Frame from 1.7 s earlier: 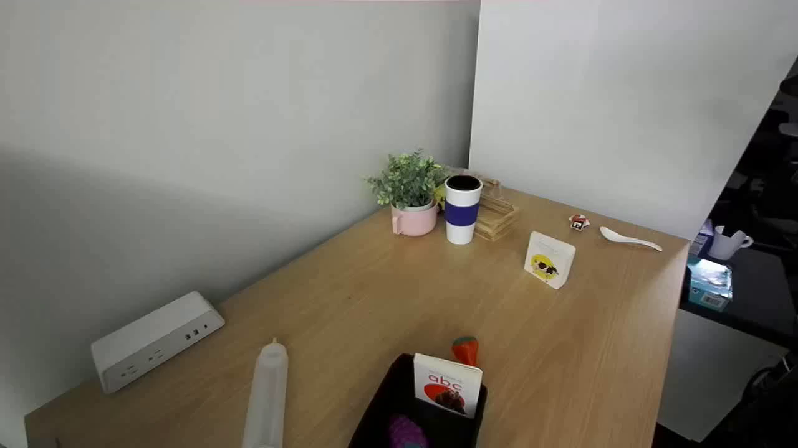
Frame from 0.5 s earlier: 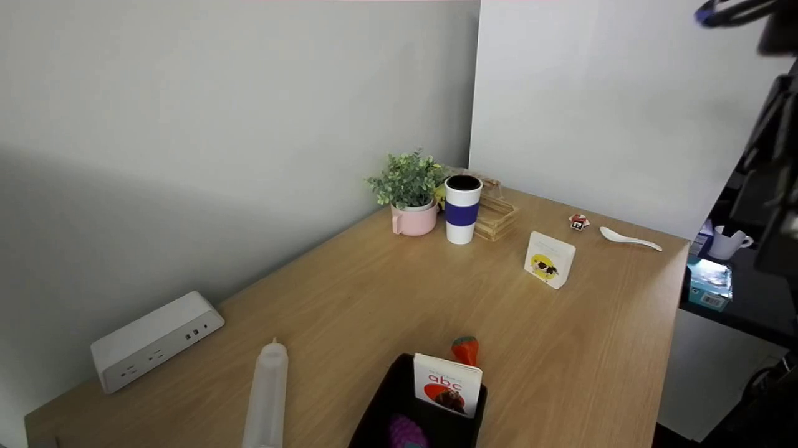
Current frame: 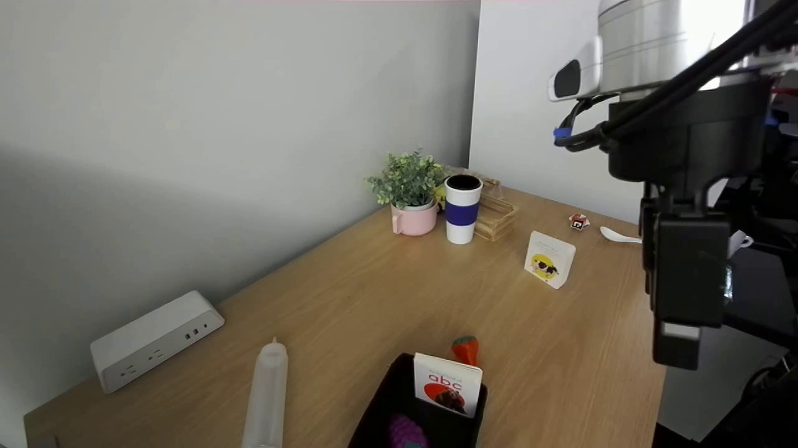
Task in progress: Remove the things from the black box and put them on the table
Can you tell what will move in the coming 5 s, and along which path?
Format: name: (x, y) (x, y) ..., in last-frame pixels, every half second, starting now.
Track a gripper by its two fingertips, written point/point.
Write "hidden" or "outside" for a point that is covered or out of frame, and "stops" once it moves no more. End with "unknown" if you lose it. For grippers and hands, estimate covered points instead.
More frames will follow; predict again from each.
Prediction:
gripper: (654, 291)/(668, 354) (584, 288)/(572, 335) (533, 335)/(513, 386) (522, 344)/(501, 395) (508, 331)/(490, 376) (497, 341)/(491, 386) (489, 343)/(483, 389) (476, 348)/(468, 393) (471, 374)/(464, 418) (471, 394)/(468, 413) (468, 397)/(466, 407)

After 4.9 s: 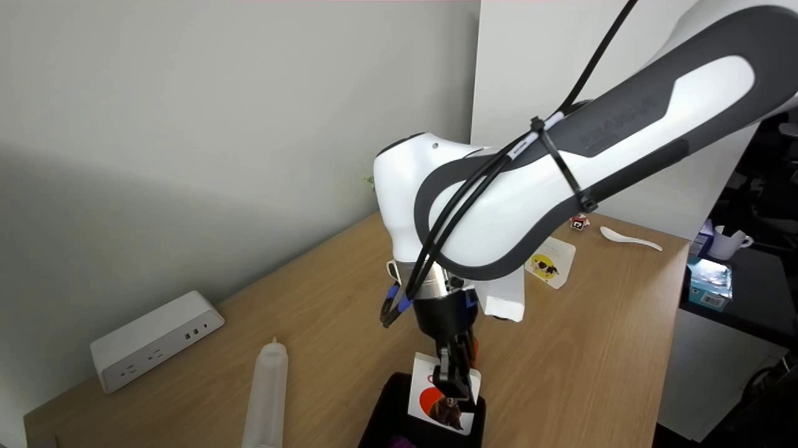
white abc book: (444, 393) (436, 373) (429, 353) (452, 357) (456, 360) (456, 360) (458, 363) (458, 363) (456, 362) (455, 353) (460, 331)
black box: (418, 438) (405, 418) (393, 397) (416, 397) (420, 398) (420, 398) (420, 399) (420, 399) (419, 399) (420, 393) (427, 382)
purple toy grapes: (404, 447) (394, 428) (384, 409) (407, 408) (413, 411) (413, 411) (413, 413) (413, 413) (411, 412) (408, 409) (404, 408)
gripper: (469, 398)/(468, 408) (450, 386)/(447, 395) (450, 364)/(446, 372) (475, 367)/(470, 375) (479, 369)/(475, 377) (479, 369)/(474, 378) (483, 358)/(468, 385) (480, 353)/(462, 382) (470, 363)/(466, 371) (469, 355)/(465, 361) (474, 334)/(469, 340)

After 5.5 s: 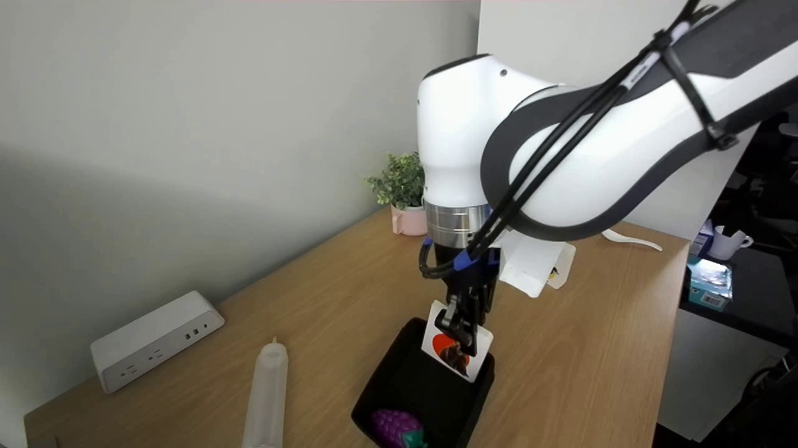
white abc book: (456, 341) (451, 362) (448, 366) (448, 368) (446, 371) (442, 375) (437, 365) (440, 330) (461, 304) (493, 306) (512, 316)
black box: (423, 393) (417, 409) stops
purple toy grapes: (399, 429) (392, 445) stops
gripper: (473, 343)/(469, 350) (467, 369)/(464, 375) (466, 359)/(457, 375) (464, 346)/(443, 380) (457, 357)/(443, 377) (453, 367)/(450, 372) (449, 361)/(445, 366) (451, 318)/(446, 323) (475, 296)/(470, 300) (520, 285)/(513, 286) (521, 316)/(515, 317)

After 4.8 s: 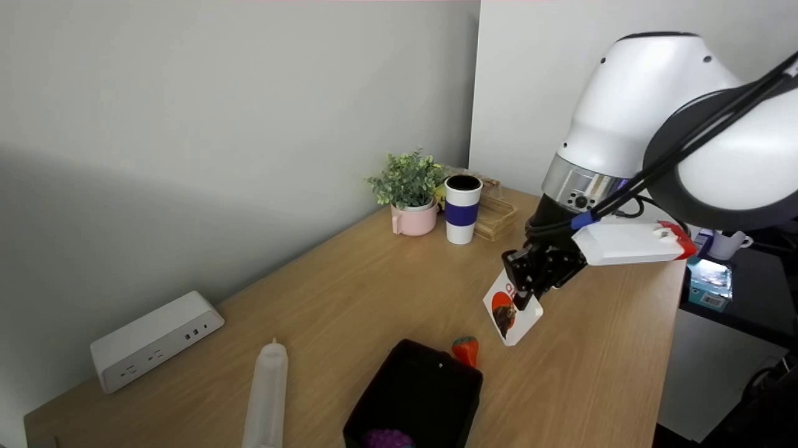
white abc book: (512, 307) (514, 329) (545, 333) (542, 327) (514, 325) (496, 327) (487, 326) stops
gripper: (526, 303)/(519, 304) (532, 321)/(525, 321) (559, 322)/(553, 323) (555, 317)/(549, 319) (526, 316)/(520, 318) (506, 318)/(500, 320) (497, 321)/(489, 324) (498, 320)/(481, 327) (503, 311)/(469, 323) (499, 303)/(457, 322) (497, 299)/(456, 332)

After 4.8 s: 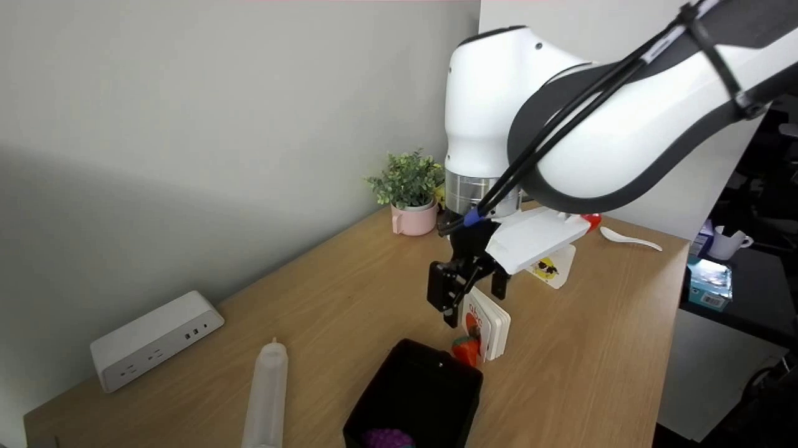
gripper: (494, 296)/(452, 322) (505, 315)/(477, 357) (505, 319)/(483, 363) (498, 315)/(500, 360) (475, 332)/(498, 374) (443, 358)/(478, 400) (427, 364)/(461, 405) (404, 360)/(436, 402) (387, 385)/(422, 428) (381, 409)/outside (376, 420)/outside

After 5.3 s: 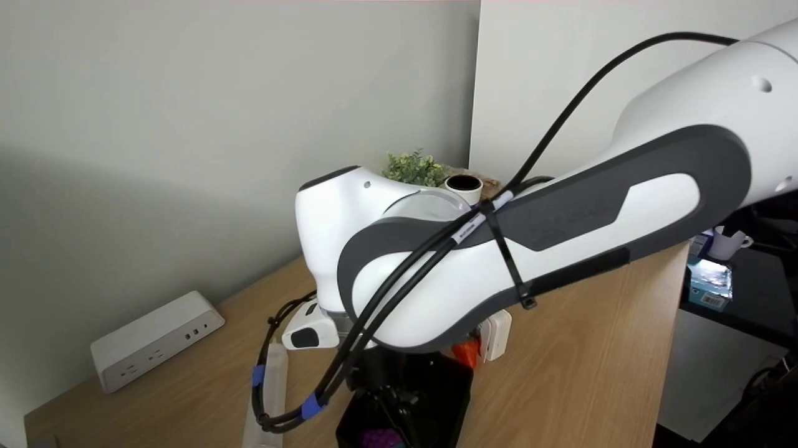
black box: (405, 407) (405, 407) (405, 407) (413, 412) (414, 418) (408, 419) (399, 424) (391, 429) (383, 434) (381, 439) (380, 444)
gripper: (375, 420)/outside (377, 422)/outside (380, 423)/outside (389, 432)/outside (406, 445)/(407, 445) (405, 446)/outside (393, 436)/outside (384, 428)/outside (369, 444)/outside outside (375, 441)/outside

